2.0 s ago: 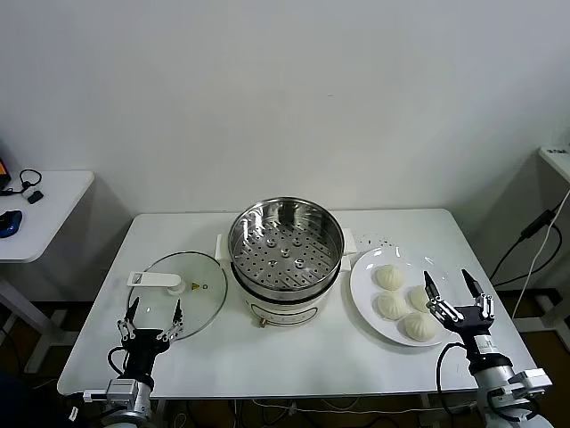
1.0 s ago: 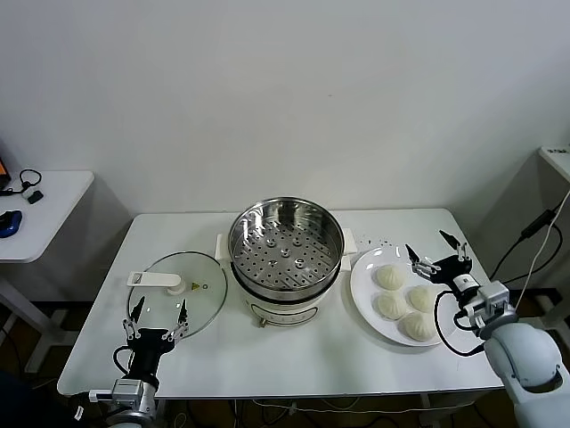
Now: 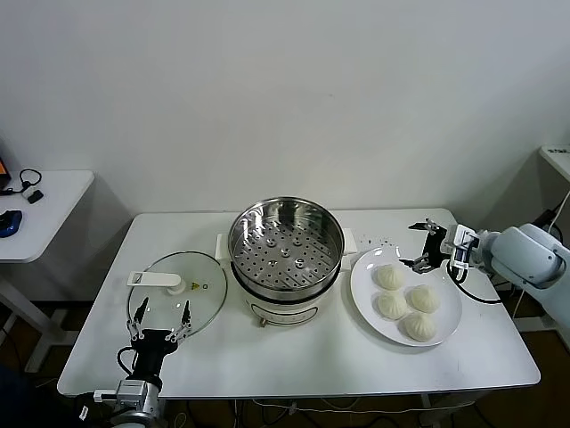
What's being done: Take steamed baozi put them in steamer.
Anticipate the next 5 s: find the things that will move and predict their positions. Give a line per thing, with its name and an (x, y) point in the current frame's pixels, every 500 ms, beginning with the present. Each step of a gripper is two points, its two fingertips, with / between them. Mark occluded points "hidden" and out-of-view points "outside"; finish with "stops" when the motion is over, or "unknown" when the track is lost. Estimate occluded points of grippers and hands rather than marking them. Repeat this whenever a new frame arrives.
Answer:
robot's right gripper: (407, 232)/(399, 265) (405, 242)/(406, 275) (406, 244)/(411, 274) (395, 248)/(402, 276) (391, 255)/(398, 283) (389, 260)/(395, 287) (387, 260)/(394, 287) (386, 261)/(392, 288) (386, 264)/(392, 288) (385, 263)/(390, 284) (384, 254)/(391, 276)

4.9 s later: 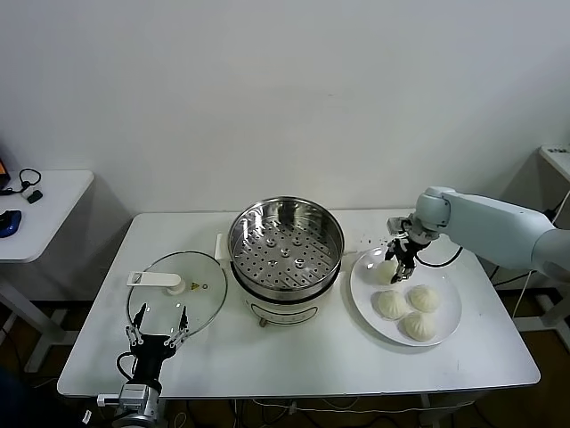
white baozi: (388, 272) (387, 255) (378, 227) (346, 212) (319, 205) (298, 211) (287, 220) (283, 225) stops
robot's right gripper: (385, 257)/(391, 278) (381, 238)/(390, 260) (364, 204)/(379, 226) (327, 190)/(350, 210) (291, 198)/(317, 211) (276, 207)/(303, 216) (269, 218)/(294, 227) (268, 221)/(292, 230) (265, 219)/(291, 229) (267, 217)/(297, 228) (279, 212)/(310, 224)

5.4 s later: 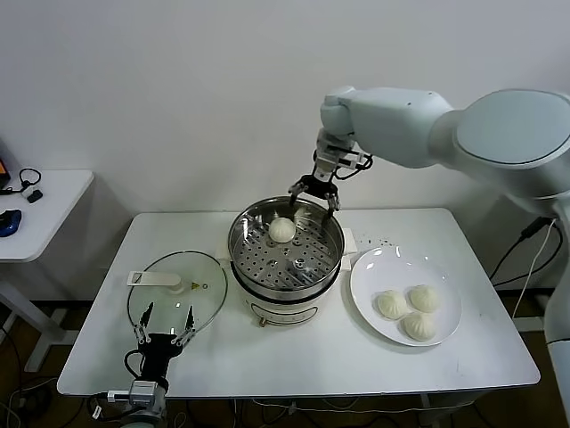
white baozi: (392, 305) (392, 305) (392, 305) (392, 305) (392, 305) (392, 305) (392, 305) (392, 305) (391, 304) (390, 298) (389, 289)
robot's right gripper: (296, 205)/(327, 220) (336, 198)/(361, 222) (369, 222)/(384, 250) (384, 250)/(395, 280) (389, 266)/(400, 295) (390, 278)/(402, 307) (390, 282)/(402, 311) (385, 286)/(397, 315) (385, 288)/(397, 316) (385, 286)/(396, 310) (386, 280)/(396, 303)

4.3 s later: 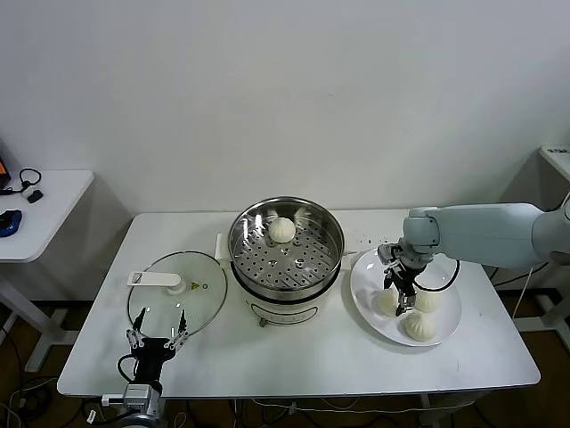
white baozi: (390, 302) (389, 293) (389, 283) (371, 261) (349, 236) (319, 229) (282, 235) (265, 241) (261, 245) stops
robot's right gripper: (385, 287)/(396, 311) (385, 285)/(395, 308) (383, 267)/(394, 291) (375, 239)/(387, 264) (346, 213)/(358, 238) (298, 212)/(308, 237) (271, 221)/(280, 247) (258, 228)/(266, 252) (254, 232)/(262, 256) (254, 232)/(261, 258) (258, 225)/(267, 254)

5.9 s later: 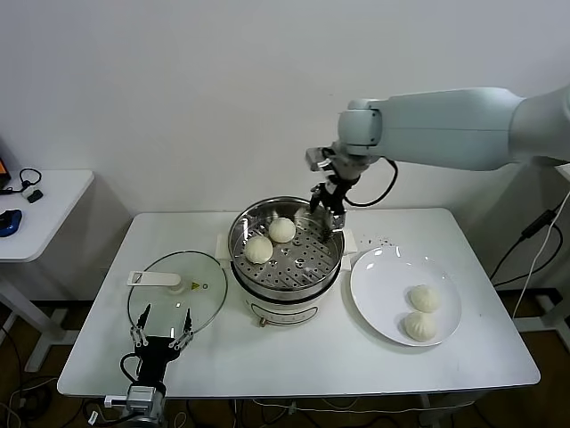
robot's right gripper: (319, 209)/(330, 238) (366, 223)/(378, 253) (394, 250)/(409, 281) (409, 273)/(426, 303) (411, 292)/(428, 323) (415, 302)/(432, 332) (414, 304)/(431, 335) (413, 306)/(429, 337) (414, 308)/(430, 338) (414, 308)/(429, 335) (415, 309)/(426, 330)

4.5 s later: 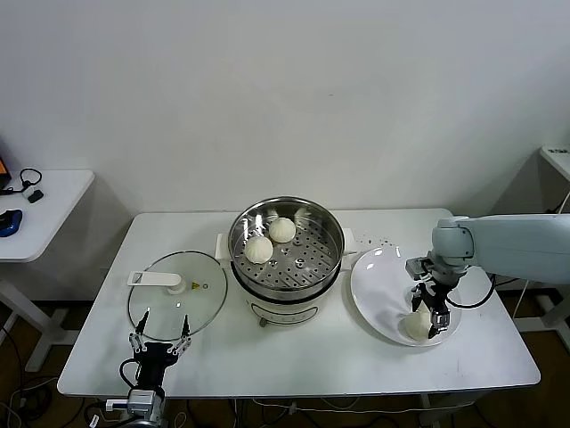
white baozi: (419, 326) (417, 323) (414, 306) (398, 262) (366, 227) (324, 223) (300, 246) (292, 266) (288, 275) stops
robot's right gripper: (414, 308)/(429, 335) (415, 309)/(426, 330) (411, 291)/(422, 311) (395, 249)/(408, 269) (359, 205)/(375, 223) (309, 210)/(330, 223) (286, 239)/(308, 247) (278, 259)/(300, 266) (276, 268)/(298, 274) (270, 261)/(305, 272) (286, 248)/(321, 260)

